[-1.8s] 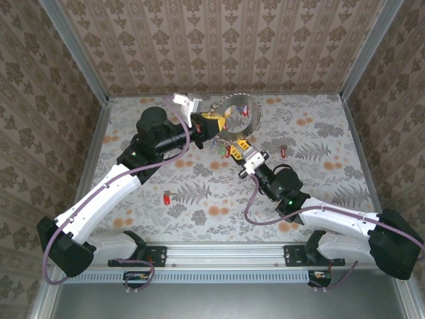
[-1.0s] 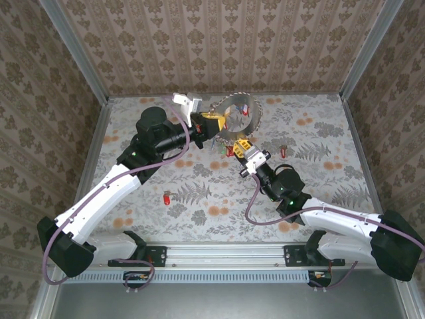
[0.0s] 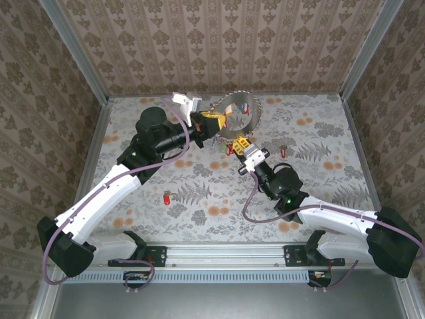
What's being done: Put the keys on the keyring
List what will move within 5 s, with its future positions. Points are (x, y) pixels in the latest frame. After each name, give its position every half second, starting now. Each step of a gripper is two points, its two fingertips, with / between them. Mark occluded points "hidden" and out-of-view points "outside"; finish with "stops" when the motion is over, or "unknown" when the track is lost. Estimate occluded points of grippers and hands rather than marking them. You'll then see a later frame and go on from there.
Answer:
large metal keyring disc with tagged keys: (236, 116) (232, 114) (225, 123) (226, 143) (244, 165) (227, 172) (227, 174) (227, 177) (226, 179) stops
robot's left gripper: (223, 117)/(224, 118) (219, 116)/(220, 116) (213, 124)/(215, 123) (211, 146)/(216, 142) (208, 162)/(216, 156) (184, 155)/(192, 150) (197, 149)/(205, 154) (213, 163)/(215, 170) (222, 174)/(222, 182) (223, 175)/(224, 181) (224, 176)/(224, 178)
robot's right gripper: (235, 140)/(236, 138) (235, 139)/(236, 139) (238, 140)/(238, 140) (237, 152)/(237, 151) (236, 163)/(236, 162) (221, 173)/(221, 173) (227, 172)/(227, 171) (228, 175)/(228, 175) (228, 177)/(228, 177) stops

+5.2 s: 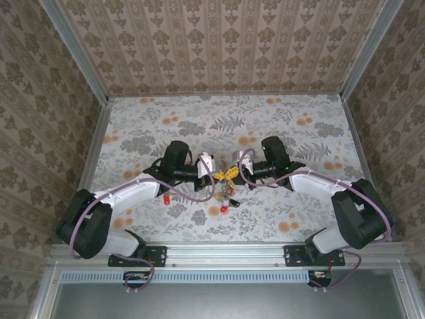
robot's right gripper: (225, 178)/(225, 177) (227, 175)/(227, 172) (228, 175)/(228, 174) (227, 176)/(227, 176) (226, 176)/(226, 176) (226, 175)/(226, 175) (226, 175)/(226, 175) (226, 175)/(226, 174) (230, 173)/(231, 167) (281, 139)/(288, 140) (283, 144)/(290, 145)

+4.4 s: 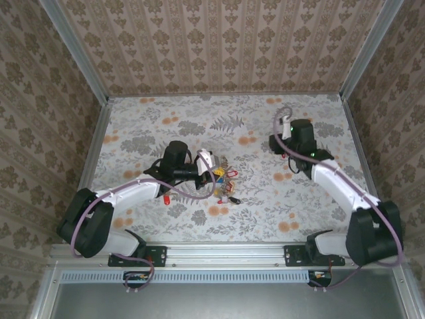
key with red tag: (284, 151) (284, 151) (284, 151) (276, 164) (263, 186) stops
robot's right gripper: (272, 138)/(278, 138) (284, 146)/(291, 148) (282, 147)/(288, 148) (274, 160)/(278, 161) (268, 165)/(275, 165) (257, 178)/(266, 177) (256, 182)/(261, 182) (259, 182)/(262, 182) stops

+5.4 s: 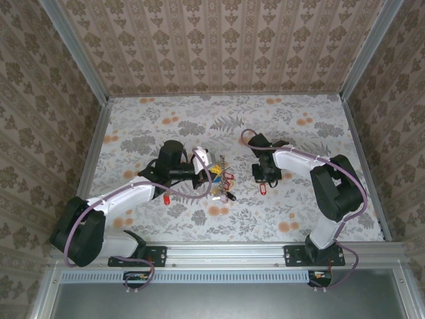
key with red tag: (262, 186) (262, 186) (261, 186) (259, 186) (256, 190) (256, 191) (248, 187) (237, 181) (231, 178) (230, 177) (228, 175)
robot's right gripper: (261, 180)/(265, 180) (261, 181)/(264, 181) (262, 180)/(264, 180) (255, 181)/(256, 181) (251, 184)/(253, 184) (252, 186)/(254, 186) (252, 180)/(253, 180) (238, 176)/(238, 176) (225, 172)/(225, 172) (222, 168)/(223, 168) (222, 167)/(222, 166)

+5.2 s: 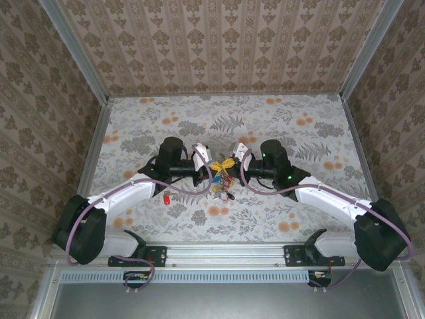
key with red tag: (227, 174) (228, 174) (229, 174) (230, 174) (230, 172) (230, 169) (241, 173) (261, 178) stops
robot's left gripper: (222, 169)/(222, 169) (221, 168)/(221, 168) (222, 168)/(222, 168) (223, 168)/(223, 168) (223, 165)/(223, 165) (222, 170)/(222, 170) (221, 172)/(221, 172) (214, 162)/(218, 166) (201, 165)/(209, 168) (212, 179)/(216, 179) (215, 183)/(217, 183)
robot's right gripper: (222, 165)/(222, 165) (226, 165)/(226, 165) (227, 165)/(227, 165) (228, 165)/(228, 165) (229, 161)/(229, 161) (231, 162)/(231, 162) (235, 162)/(235, 162) (267, 170)/(267, 170) (254, 163)/(265, 162) (231, 163)/(239, 163) (230, 170)/(236, 170)

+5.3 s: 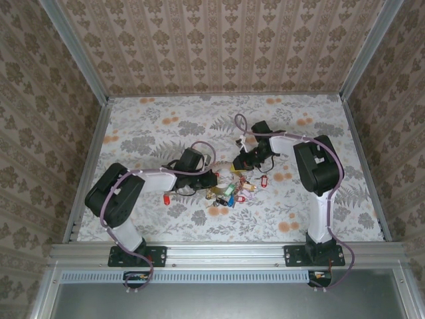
large metal keyring disc with tagged keys: (224, 179) (224, 167) (222, 160) (228, 152) (234, 147) (221, 144) (218, 140) (219, 136) (217, 131) (218, 131) (220, 132)
robot's left gripper: (215, 183)/(217, 183) (197, 153)/(211, 151) (186, 148)/(198, 138) (174, 144)/(186, 135) (177, 150)/(187, 142) (196, 155)/(203, 148) (204, 154)/(210, 147) (209, 141)/(209, 141) (204, 138)/(204, 137) (208, 132)/(208, 132) (209, 135)/(209, 135)
robot's right gripper: (232, 170)/(233, 170) (237, 151)/(238, 150) (234, 154)/(234, 153) (240, 136)/(241, 136) (247, 152)/(247, 153) (234, 144)/(234, 145) (231, 141)/(232, 142) (232, 139)/(232, 140) (252, 138)/(256, 139) (249, 157)/(252, 153) (238, 171)/(239, 166)

